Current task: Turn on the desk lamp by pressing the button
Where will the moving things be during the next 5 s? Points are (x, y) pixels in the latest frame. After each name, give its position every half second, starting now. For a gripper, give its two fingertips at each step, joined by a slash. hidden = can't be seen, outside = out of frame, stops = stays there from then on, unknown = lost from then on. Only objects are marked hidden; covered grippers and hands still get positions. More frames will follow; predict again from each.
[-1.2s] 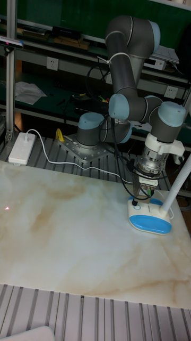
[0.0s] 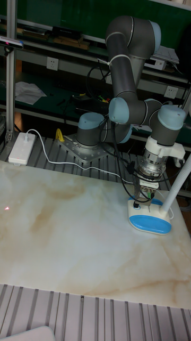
robot gripper with black fingertips: (135, 207)/(136, 207) (137, 205)/(138, 205) (138, 203)/(139, 203) (138, 205)/(139, 204) (137, 207)/(138, 206) (136, 207)/(137, 206) (136, 207)/(137, 207) (136, 208)/(136, 207) (133, 207)/(134, 206) (131, 206)/(132, 205) (134, 203)/(134, 202)

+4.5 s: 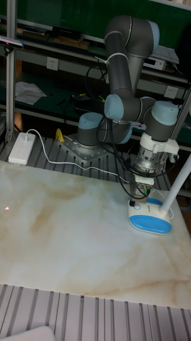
robot gripper with black fingertips: (131, 206)/(132, 205) (134, 203)/(134, 202) (135, 202)/(136, 202) (136, 205)/(137, 205) (136, 207)/(137, 206) (136, 208)/(137, 208) (136, 209)/(137, 208) (136, 205)/(136, 205) (132, 205)/(133, 204) (128, 205)/(129, 204) (126, 204)/(127, 204)

